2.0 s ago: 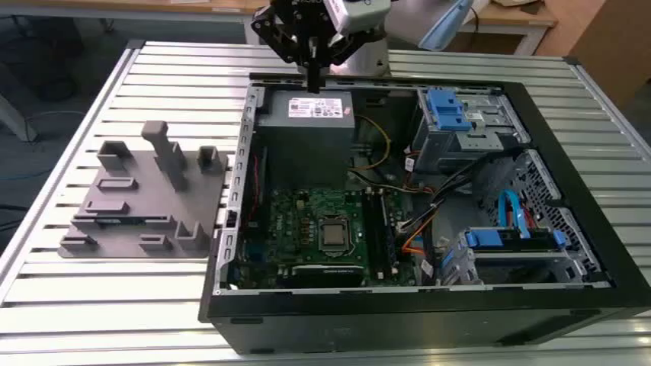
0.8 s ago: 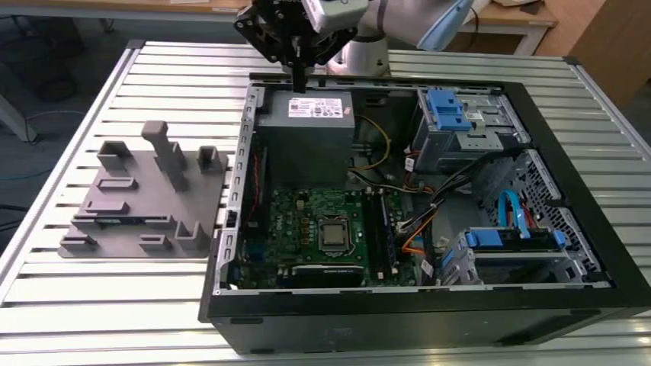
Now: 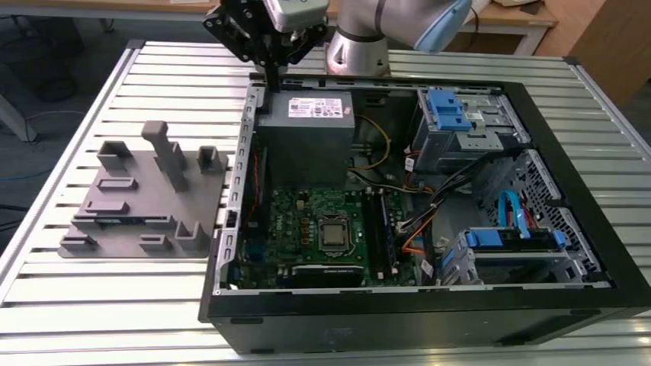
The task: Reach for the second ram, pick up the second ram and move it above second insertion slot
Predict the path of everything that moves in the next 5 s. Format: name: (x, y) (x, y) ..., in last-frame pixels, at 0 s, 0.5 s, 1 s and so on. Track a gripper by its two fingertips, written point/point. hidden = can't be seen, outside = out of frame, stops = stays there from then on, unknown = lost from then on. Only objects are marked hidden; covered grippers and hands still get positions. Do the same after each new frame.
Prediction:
gripper: (273, 90)/(272, 90) (261, 90)/(260, 90) (251, 90)/(251, 90) (239, 90)/(238, 90) (228, 90)/(228, 90) (219, 90)/(219, 90) (207, 90)/(207, 90) (194, 90)/(194, 90) (187, 90)/(186, 90) (181, 91)/(181, 91) (173, 91)/(173, 91)

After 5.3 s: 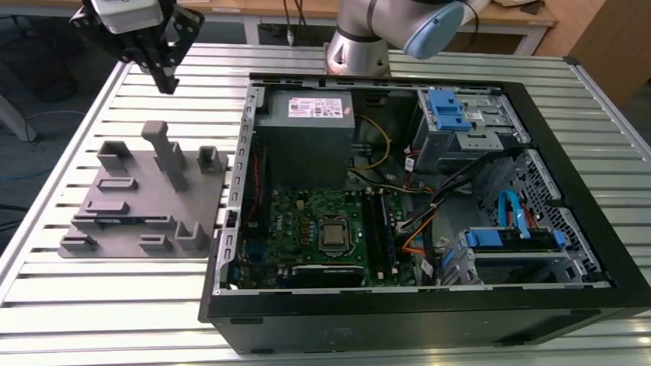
gripper: (170, 92)/(169, 92) (162, 96)/(162, 96) (153, 101)/(152, 101) (143, 103)/(142, 103) (136, 105)/(136, 104) (131, 106)/(130, 106) (124, 107)/(124, 107) (118, 110)/(117, 110) (113, 112)/(113, 112) (107, 115)/(107, 115) (103, 117)/(103, 117)

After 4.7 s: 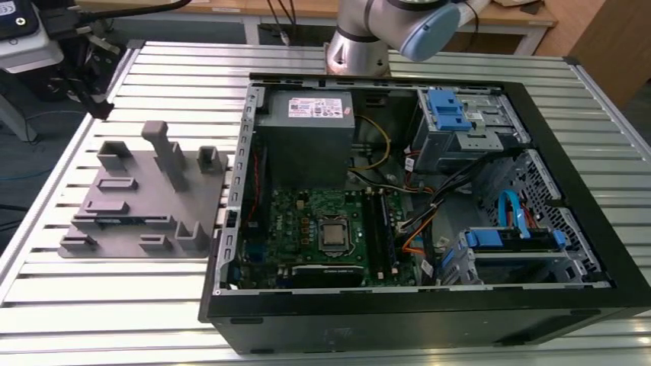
gripper: (106, 116)/(105, 116) (102, 118)/(102, 118) (99, 119)/(99, 119) (96, 121)/(96, 121) (94, 123)/(93, 123) (91, 127)/(91, 127) (92, 131)/(91, 131) (94, 135)/(94, 135) (97, 138)/(96, 138) (98, 141)/(98, 141) (100, 143)/(100, 143)

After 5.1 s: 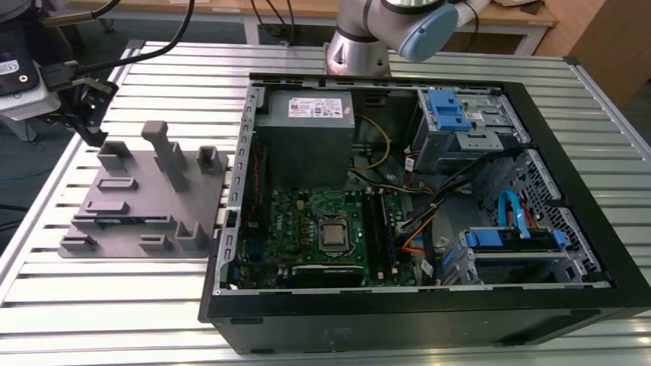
gripper: (100, 144)/(100, 144) (102, 146)/(101, 146) (104, 149)/(104, 149) (106, 153)/(105, 152) (107, 157)/(107, 157) (107, 165)/(107, 165) (108, 174)/(108, 174) (114, 178)/(113, 178) (119, 182)/(118, 182) (119, 191)/(119, 191) (120, 200)/(119, 200)

